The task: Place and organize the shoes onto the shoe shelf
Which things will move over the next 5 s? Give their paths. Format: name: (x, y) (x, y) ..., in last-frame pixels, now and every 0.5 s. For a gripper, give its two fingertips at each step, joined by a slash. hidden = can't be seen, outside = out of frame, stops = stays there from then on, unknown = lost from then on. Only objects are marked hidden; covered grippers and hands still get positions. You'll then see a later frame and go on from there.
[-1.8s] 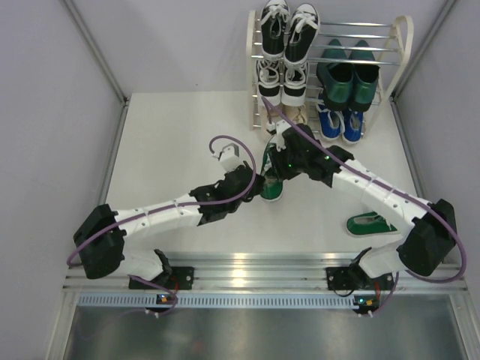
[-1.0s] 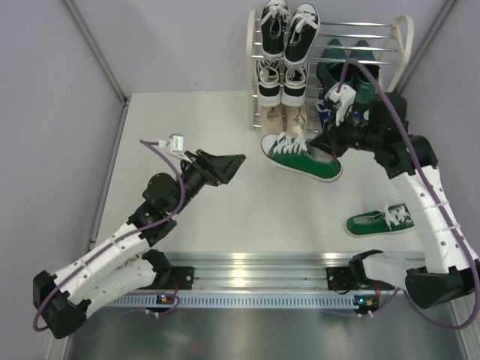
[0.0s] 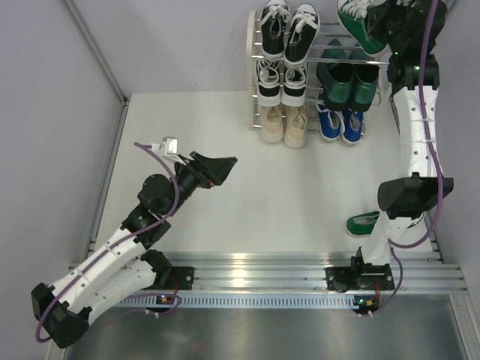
green sneaker with white laces: (361, 20) (348, 31) (340, 38) stops
green sneaker with white laces: (383, 221) (383, 221) (383, 221) (383, 221) (383, 221) (382, 220) (378, 208) (343, 198) (315, 197) (308, 197) (298, 184)
robot's left gripper: (220, 159)/(235, 157) (217, 163)/(232, 161) (217, 164)/(231, 161) (216, 167)/(232, 164) (225, 182)/(243, 178) (233, 186)/(250, 183) (243, 187)/(257, 183) (277, 192)/(289, 187) (292, 191)/(299, 186) (298, 181)/(299, 179) (283, 169)/(285, 168)
robot's right gripper: (370, 8)/(371, 8) (351, 23)/(351, 23) (349, 25)/(358, 28) (361, 58)/(396, 50) (381, 211)/(411, 213) (379, 225)/(405, 227) (386, 208)/(386, 208) (343, 188)/(343, 188) (321, 187)/(321, 187) (310, 189)/(310, 188) (312, 195)/(320, 168)

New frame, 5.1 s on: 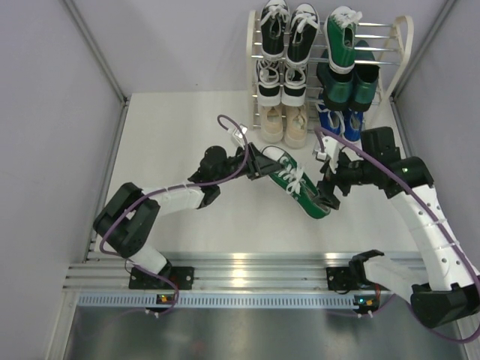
green sneaker with white laces: (296, 182) (295, 182) (295, 181) (328, 132) (365, 75) (381, 33) (379, 30) (381, 37) stops
robot's left gripper: (282, 167)/(284, 166) (281, 168)/(283, 166) (279, 167)/(282, 165) (265, 157)/(274, 148) (210, 138)/(228, 133) (205, 154)/(224, 148) (201, 156)/(220, 150) stops
robot's right gripper: (312, 199)/(320, 172) (311, 191)/(322, 172) (310, 195)/(320, 179) (323, 164)/(323, 164) (398, 76)/(398, 76) (393, 48)/(394, 48) (396, 37)/(396, 37) (394, 30)/(398, 32) (388, 30)/(390, 31) (379, 28)/(384, 30) (387, 13)/(404, 19)

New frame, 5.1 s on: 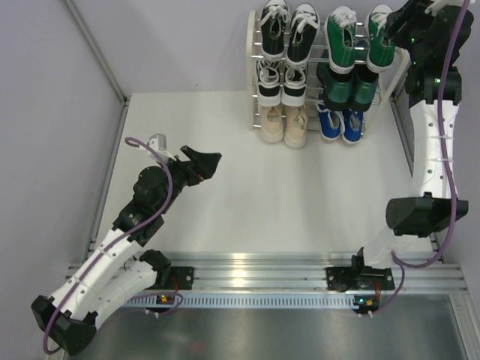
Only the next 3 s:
green sneaker with white laces: (380, 38) (380, 38) (376, 38) (372, 38) stops
robot's left gripper: (200, 161)/(219, 154) (200, 165)/(219, 158) (200, 165)/(219, 158) (200, 165)/(218, 158) (196, 165)/(215, 158) (173, 156)/(200, 150) (164, 165)/(191, 158)
robot's right gripper: (391, 15)/(409, 21) (376, 45)/(391, 50) (382, 47)/(383, 48) (369, 46)/(371, 47) (361, 41)/(392, 47) (387, 130)/(422, 131) (394, 165)/(428, 171)

